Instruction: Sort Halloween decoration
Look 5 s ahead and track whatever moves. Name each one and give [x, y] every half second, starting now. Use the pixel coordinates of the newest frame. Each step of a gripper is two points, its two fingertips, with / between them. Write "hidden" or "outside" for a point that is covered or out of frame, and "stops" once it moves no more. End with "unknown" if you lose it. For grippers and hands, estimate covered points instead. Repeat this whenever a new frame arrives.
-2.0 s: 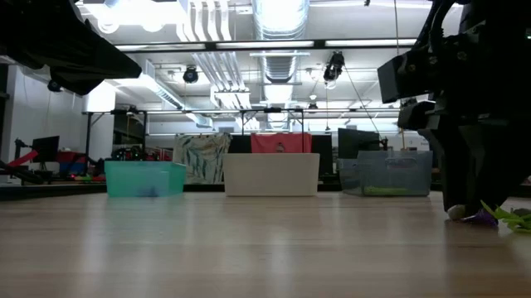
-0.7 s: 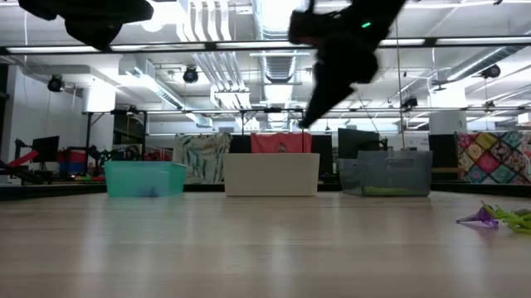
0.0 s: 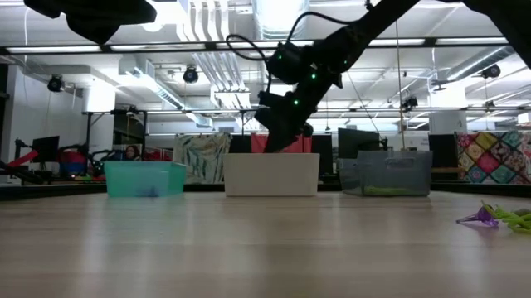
purple plastic gem pick: hidden hidden hidden hidden hidden hidden hidden hidden hidden [28, 253] [55, 262]
robot's left gripper: [154, 16]/[154, 16] [154, 17]/[154, 17] [129, 1]/[129, 1] [64, 30]/[59, 25] outside outside outside outside outside outside outside
robot's right gripper: [267, 154]/[268, 154] [266, 155]/[269, 155] [267, 125]/[270, 126] [298, 48]/[298, 52] outside/[335, 6] [347, 10]/[343, 16] [351, 27]/[348, 33] stops

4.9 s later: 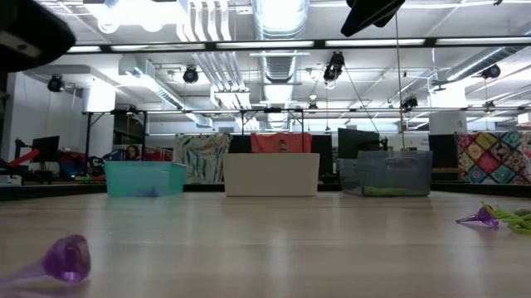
purple plastic gem pick: [51, 262] [63, 264] [63, 264] [63, 264] [63, 264] [139, 242] [148, 239] stops
robot's left gripper: outside [7, 94]/[7, 94] [26, 73]/[26, 73] [41, 90]/[41, 90] outside [113, 227]/[113, 227] [98, 96]/[98, 96] outside outside outside outside
robot's right gripper: [351, 27]/[347, 33] [334, 22]/[330, 28] [305, 24]/[301, 32] outside outside outside outside [185, 33]/[202, 67] [131, 196]/[161, 187] [141, 220]/[163, 211] [151, 224]/[165, 216]

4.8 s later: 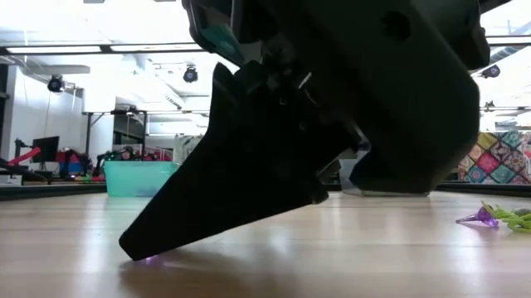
purple plastic gem pick: [148, 239] [142, 239] [137, 239] [133, 238] [133, 164] hidden hidden hidden hidden hidden hidden
robot's right gripper: [148, 224]/[166, 215] [154, 256]/[165, 246] [157, 260]/[161, 257] [146, 236]/[149, 233] [143, 162]/[146, 163] [160, 109]/[163, 110] [177, 107]/[179, 107] [169, 118]/[171, 119] [172, 126]/[173, 127] [166, 128]/[173, 129] [185, 107]/[191, 110]

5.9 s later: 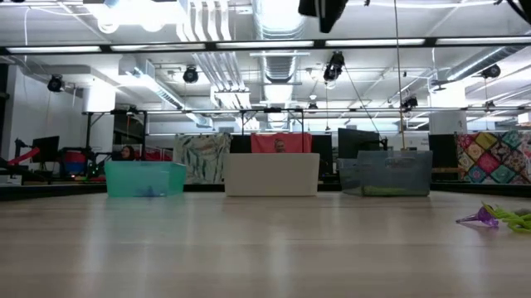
purple plastic gem pick: hidden hidden hidden hidden hidden hidden hidden hidden [57, 70] [136, 95] [143, 134]
robot's left gripper: outside outside outside outside outside outside outside outside [66, 75]/[66, 75] [141, 88]/[141, 88] [144, 136]/[144, 136]
robot's right gripper: [333, 21]/[330, 30] [443, 21]/[428, 28] [518, 23]/[499, 31] [519, 23]/[500, 31] [517, 16]/[497, 26] [515, 17]/[496, 27] [510, 19]/[492, 28] [480, 10]/[464, 19] [443, 0]/[429, 8] outside/[421, 6] [414, 9]/[403, 14]

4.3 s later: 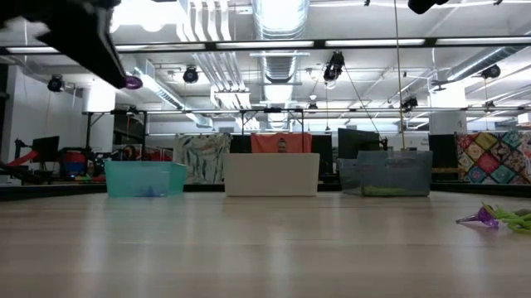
purple plastic gem pick: [130, 83] [144, 113] [144, 149] [149, 166] [154, 193] stops
robot's left gripper: [123, 85]/[123, 85] [144, 111]/[144, 111] [136, 149]/[136, 149] [148, 157]/[148, 157] [144, 168]/[146, 169] [159, 149]/[163, 150] [191, 99]/[194, 97] [205, 67]/[205, 63] [217, 85]/[217, 82] [224, 88]/[225, 86] [224, 88]/[225, 85]
robot's right gripper: outside/[421, 6] [425, 2]/[412, 9] [393, 22]/[385, 27] [390, 25]/[382, 29] [390, 25]/[383, 29] [389, 27]/[382, 31] [400, 47]/[396, 51] [443, 59]/[436, 63] [507, 106]/[506, 107] [527, 151]/[527, 151] [526, 168]/[526, 169]

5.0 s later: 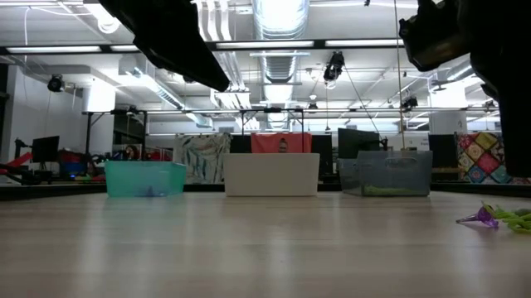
robot's left gripper: [224, 88]/[225, 85] [224, 87]/[225, 85] [224, 87]/[225, 85] [225, 87]/[226, 85] [225, 87]/[226, 85] [225, 87]/[226, 85] [228, 79]/[230, 77] [211, 43]/[211, 40] [191, 41]/[190, 40] stops
robot's right gripper: [526, 168]/[526, 169] outside outside outside outside outside outside [432, 112]/[432, 113] [287, 78]/[288, 79] [273, 129]/[273, 129] [275, 141]/[276, 141]

